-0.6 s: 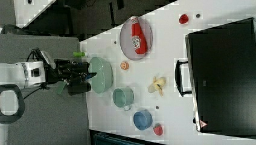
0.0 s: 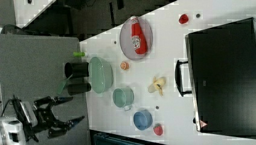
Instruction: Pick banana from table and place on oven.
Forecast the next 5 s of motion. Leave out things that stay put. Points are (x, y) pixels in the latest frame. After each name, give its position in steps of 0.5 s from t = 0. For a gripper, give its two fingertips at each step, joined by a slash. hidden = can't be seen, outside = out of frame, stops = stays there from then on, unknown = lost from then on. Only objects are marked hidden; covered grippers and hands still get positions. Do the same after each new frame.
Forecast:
yellow peeled plush banana: (157, 85) (157, 85) (157, 85) (157, 85) (157, 82) (142, 79) (120, 76) (99, 73) (126, 73) (165, 74) (204, 75)
black robot gripper: (73, 98)/(84, 117) (112, 89)/(122, 105) (139, 81)/(148, 96) (149, 78)/(157, 90) (153, 81)/(159, 88) (140, 80)/(146, 85) (119, 78)/(126, 83) (99, 75)/(106, 81) (124, 76)/(132, 84) (160, 78)/(169, 87) (197, 79)/(206, 90)

